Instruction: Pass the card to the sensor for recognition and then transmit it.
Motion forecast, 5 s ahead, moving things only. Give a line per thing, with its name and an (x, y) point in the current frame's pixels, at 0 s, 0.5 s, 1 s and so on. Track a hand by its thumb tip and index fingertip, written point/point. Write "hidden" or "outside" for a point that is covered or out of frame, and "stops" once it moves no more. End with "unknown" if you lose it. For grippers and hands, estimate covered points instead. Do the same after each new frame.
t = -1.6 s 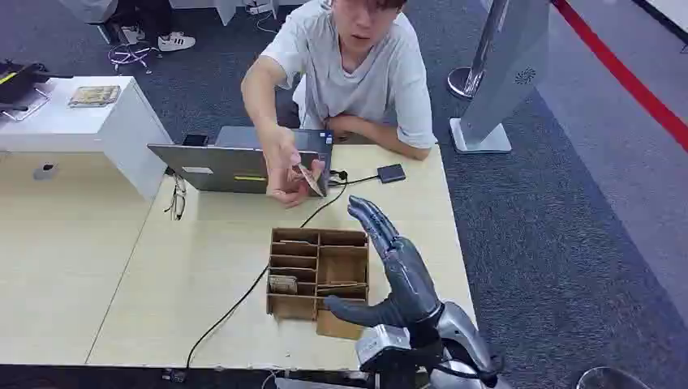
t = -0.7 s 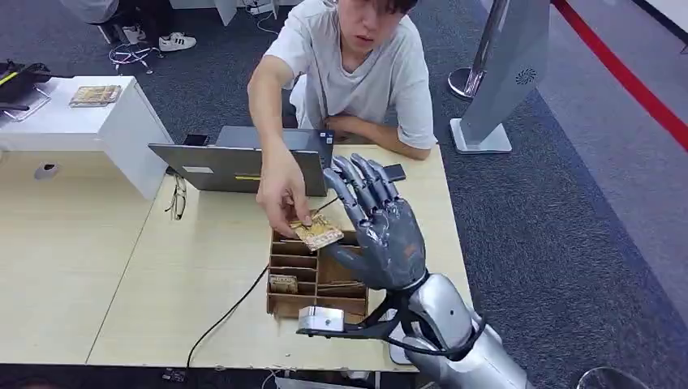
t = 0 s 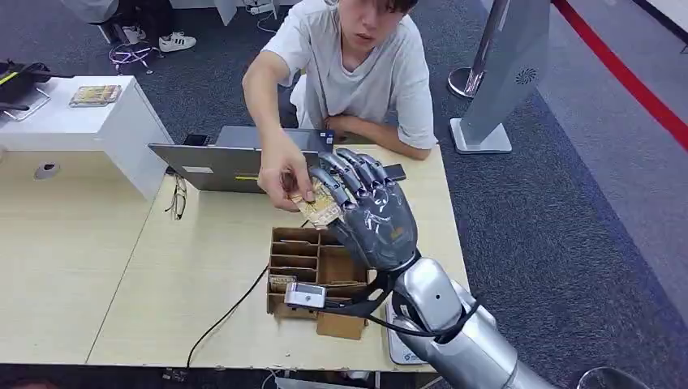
yellow printed card: (317, 205) (317, 206) (317, 206) (321, 218) (329, 246) (343, 276) (364, 306) (380, 325) (393, 331) (396, 328) (399, 324)
robot hand: (329, 222)/(312, 171) (325, 218)/(313, 181) (322, 214)/(315, 192) (325, 222)/(322, 208) (339, 246)/(338, 233) (356, 275)/(356, 256) (375, 302)/(376, 280) (391, 320)/(388, 299) (402, 327)/(400, 306) (405, 324)/(403, 304) (407, 321)/(405, 302)
human hand on the left: (311, 198)/(297, 210) (297, 169)/(282, 177) (283, 140)/(267, 144) (270, 117)/(254, 120) (259, 105)/(243, 107) (262, 113)/(249, 113) (249, 103)/(230, 101) (258, 117)/(247, 117) stops

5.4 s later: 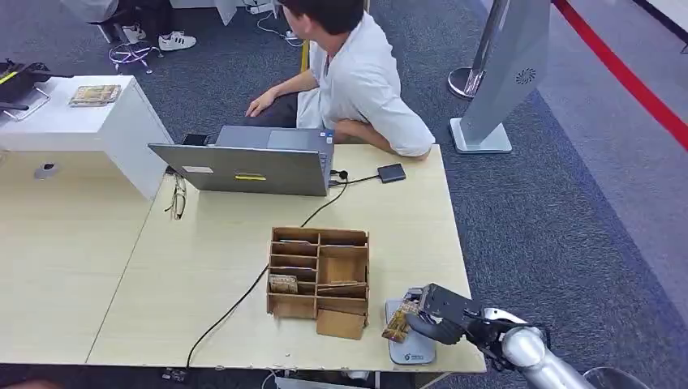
yellow printed card: (401, 321) (402, 321) (402, 319) (402, 316) (405, 312) (406, 311) (406, 311) (401, 309) (388, 307) (379, 291) (372, 272)
white card reader: (410, 331) (410, 331) (411, 330) (413, 326) (416, 319) stops
robot hand: (410, 318)/(407, 300) (410, 317)/(407, 298) (411, 315)/(407, 296) (411, 311)/(406, 292) (413, 306)/(408, 287) (414, 304)/(409, 285) (414, 304)/(409, 284) (409, 302)/(404, 285) (397, 302)/(395, 282) (392, 287)/(389, 270) (389, 269)/(384, 255)
human hand on the left: (255, 115)/(246, 115) (253, 115)/(239, 118) (251, 111)/(232, 112) (256, 117)/(243, 117) (241, 102)/(225, 97) (252, 120)/(238, 120) (250, 121)/(230, 119) (261, 126)/(247, 126) (250, 112)/(235, 106) (251, 92)/(253, 100) (258, 71)/(281, 101)

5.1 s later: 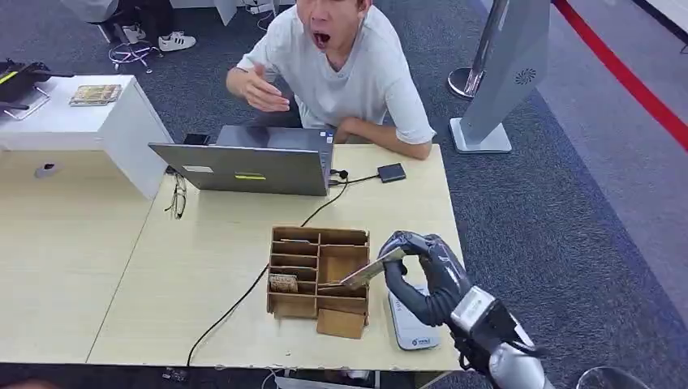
yellow printed card: (371, 269) (354, 231) (338, 193) (329, 185) hidden hidden hidden (240, 81) hidden hidden hidden
robot hand: (388, 265)/(383, 253) (366, 231)/(362, 216) (343, 197)/(341, 180) (330, 192)/(328, 176) (320, 196)/(312, 186) (316, 206)/(303, 193) (305, 226)/(297, 186) (291, 247)/(291, 176) (296, 255)/(293, 181) (305, 262)/(297, 192) (314, 282)/(306, 210)
human hand on the left: (259, 67)/(287, 101) (277, 114)/(297, 147) (294, 160)/(308, 194) (302, 176)/(313, 197) (295, 180)/(306, 199) (294, 187)/(300, 202) (272, 139)/(270, 158) (244, 78)/(235, 102) (276, 93)/(276, 109) (315, 122)/(325, 127) (318, 124)/(329, 130)

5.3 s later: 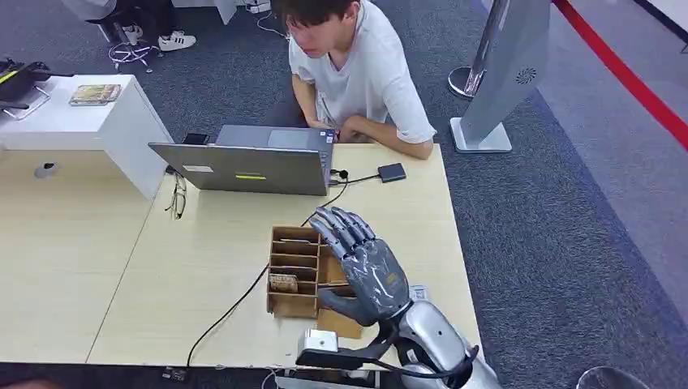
robot hand: (319, 293)/(312, 220) (323, 312)/(312, 243) (328, 320)/(312, 255) (333, 325)/(314, 262) (338, 328)/(317, 267) (336, 314)/(321, 270) (338, 304)/(327, 273) (341, 298)/(331, 273) (345, 293)/(337, 272) (348, 291)/(342, 272) (350, 290)/(345, 274)

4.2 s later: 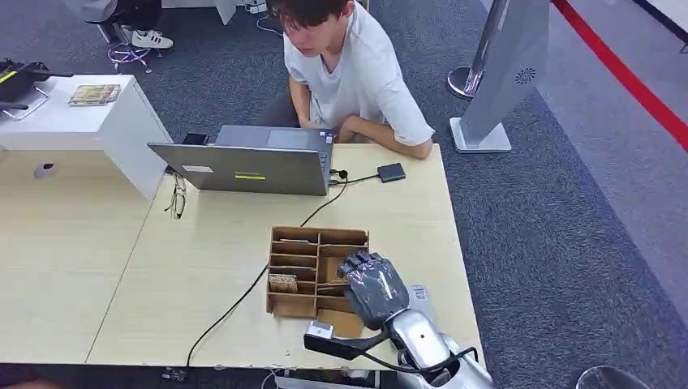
yellow printed card: (342, 286) (342, 285) (343, 284) (343, 280) (338, 269) (333, 261) (329, 252) (327, 245) (320, 228) (311, 205) (307, 201)
robot hand: (347, 291)/(340, 271) (349, 291)/(343, 273) (350, 290)/(345, 274) (348, 288)/(343, 272) (343, 278)/(336, 263) (341, 272)/(334, 258) (340, 267)/(333, 253) (337, 260)/(330, 245) (329, 241)/(322, 225) (319, 218)/(313, 202) (314, 214)/(307, 196)
human hand on the left: outside outside outside outside outside outside (301, 80)/(314, 100) (279, 71)/(287, 93) (276, 106)/(274, 135) (273, 161)/(269, 192) (286, 181)/(274, 204)

